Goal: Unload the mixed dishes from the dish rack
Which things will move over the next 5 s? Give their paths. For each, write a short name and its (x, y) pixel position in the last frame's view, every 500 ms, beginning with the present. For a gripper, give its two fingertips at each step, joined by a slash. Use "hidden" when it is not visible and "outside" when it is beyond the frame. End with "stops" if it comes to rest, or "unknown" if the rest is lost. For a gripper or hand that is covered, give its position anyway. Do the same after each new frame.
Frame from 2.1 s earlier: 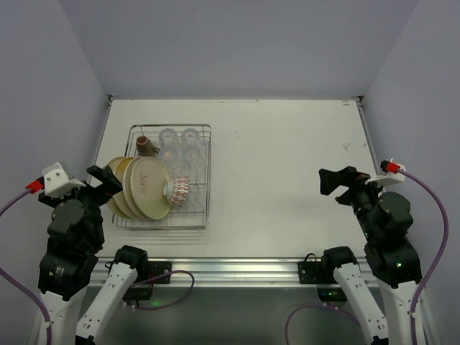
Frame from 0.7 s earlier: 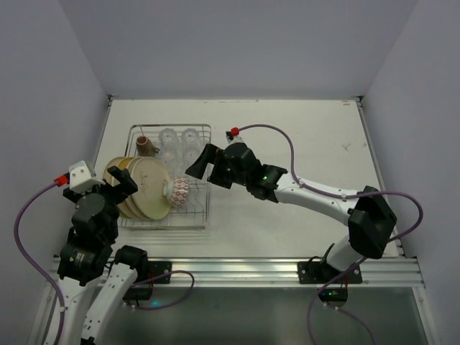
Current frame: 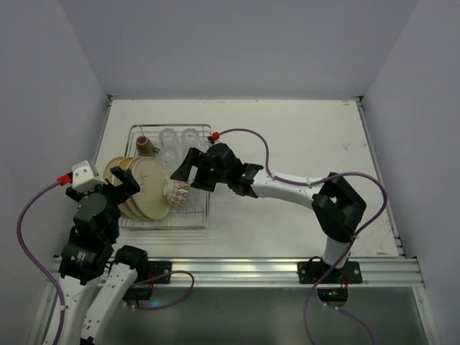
patterned bowl with blue inside: (178, 191) (178, 191) (178, 191) (177, 192) (176, 192) (175, 192) (175, 193) (175, 193) (174, 192) (169, 190) (171, 182)
robot's right gripper: (172, 177)/(190, 184) (165, 183)/(182, 190) (162, 184)/(176, 191) (165, 184)/(174, 191) (166, 183)/(172, 190) (167, 184)/(172, 190) (167, 184)/(172, 189) (167, 184)/(172, 190) (168, 185)/(171, 189) (166, 184)/(167, 186) (164, 184)/(164, 184)

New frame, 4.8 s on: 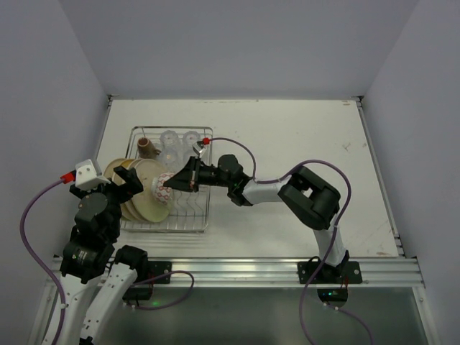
patterned bowl with blue inside: (164, 188) (186, 169) (247, 136) (267, 136) (281, 139) (282, 146) (277, 147) stops
robot's left gripper: (105, 180)/(133, 168) (106, 180)/(133, 168) (106, 180)/(133, 168) (105, 180)/(133, 168) (105, 179)/(133, 168) (106, 179)/(134, 168) (106, 180)/(134, 169) (108, 171)/(137, 160) (127, 174)/(154, 170) (131, 176)/(155, 174) (135, 179)/(155, 178)
robot's right gripper: (164, 185)/(164, 185) (175, 174)/(175, 174) (239, 137)/(239, 137) (257, 127)/(257, 127) (268, 141)/(268, 141) (270, 151)/(270, 151) (262, 154)/(272, 149) (267, 140)/(292, 134) (271, 167)/(293, 161) (269, 172)/(290, 165) (268, 174)/(288, 167)

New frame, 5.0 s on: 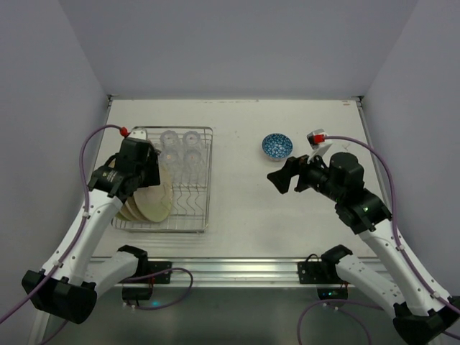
cream and green plate: (153, 190) (156, 189) (158, 188) (154, 182) (149, 175) (165, 168) (207, 156) (222, 156) (238, 158) (292, 149) (335, 158)
robot's left gripper: (135, 179)/(155, 178) (147, 184)/(156, 183) (151, 184)/(155, 183) (149, 180)/(152, 180) (140, 169)/(144, 169) (154, 161)/(158, 161) (192, 148)/(194, 147) (207, 151)/(208, 150) (204, 153)/(210, 149) (173, 144)/(192, 139) (144, 150)/(170, 148)
robot's right gripper: (268, 174)/(288, 167) (268, 175)/(287, 167) (266, 176)/(285, 168) (266, 176)/(285, 168) (265, 175)/(284, 168) (251, 171)/(265, 165) (239, 168)/(243, 167) (239, 160)/(239, 162) (249, 163)/(248, 164) (296, 155)/(296, 156) (346, 164)/(345, 166)

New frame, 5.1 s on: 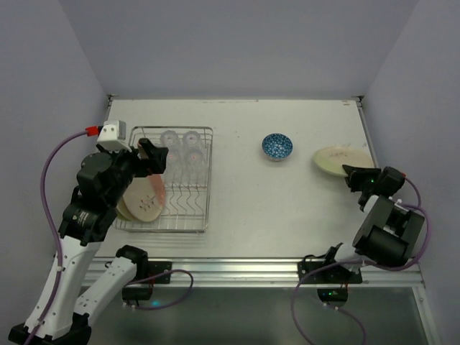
cream and green plate: (344, 162) (341, 152) (336, 151) (332, 150) stops
cream and pink plate: (144, 190) (144, 190) (144, 190) (144, 190) (144, 190) (144, 190) (144, 190) (147, 189) (150, 187) (150, 186) (144, 177)
robot's left gripper: (139, 150)/(167, 148) (137, 151)/(165, 151) (125, 152)/(155, 149) (119, 154)/(149, 149) (121, 160)/(151, 154) (123, 173)/(149, 168) (122, 183)/(147, 178) (134, 182)/(151, 179) (146, 181)/(151, 181) (145, 178)/(150, 178) (137, 168)/(142, 168)
robot's right gripper: (344, 166)/(344, 168) (342, 147)/(340, 161) (333, 147)/(337, 168) (327, 154)/(337, 174) (317, 138)/(331, 153) (298, 153)/(310, 163) (296, 156)/(306, 163) stops

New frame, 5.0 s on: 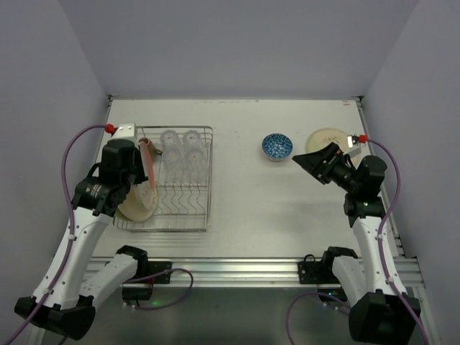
cream and pink plate: (143, 176) (153, 173) (164, 170) (190, 171) (216, 172) (240, 165) (316, 140) (340, 151) (339, 147) (335, 147) (334, 146)
robot's left gripper: (137, 168)/(142, 168) (135, 166)/(139, 165) (147, 164)/(150, 162) (188, 162)/(190, 160) (197, 164)/(198, 163) (178, 159)/(191, 150) (133, 157)/(157, 150) (135, 168)/(160, 163) (134, 171)/(160, 167) stops
robot's right gripper: (295, 157)/(303, 165) (294, 157)/(301, 165) (267, 167)/(271, 173) (238, 171)/(237, 176) (231, 173)/(231, 174) (242, 169)/(242, 171) (329, 146)/(329, 149) (344, 156)/(344, 158) (349, 136)/(348, 158) (339, 141)/(344, 162) (337, 143)/(347, 162)

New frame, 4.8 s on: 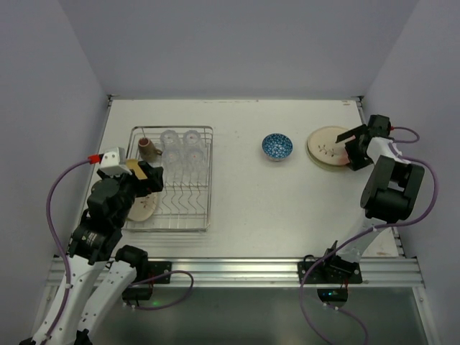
cream and yellow plate: (135, 190) (135, 190) (135, 190) (135, 190) (135, 190) (137, 189) (141, 188) (143, 187) (145, 185) (142, 178) (139, 169)
robot's left gripper: (135, 172)/(161, 168) (135, 172)/(161, 168) (118, 168)/(146, 159) (114, 170)/(143, 163) (110, 180)/(138, 173) (114, 184)/(140, 177) (129, 180)/(150, 175) (136, 178)/(145, 176) (139, 177)/(143, 176) (133, 164)/(137, 164) (125, 159)/(129, 158)
robot's right gripper: (338, 143)/(347, 164) (333, 147)/(346, 165) (329, 129)/(345, 147) (293, 150)/(305, 162) (284, 155)/(296, 161) (284, 157)/(296, 162) (283, 158)/(294, 162) (282, 158)/(294, 163) (282, 159)/(293, 163) stops

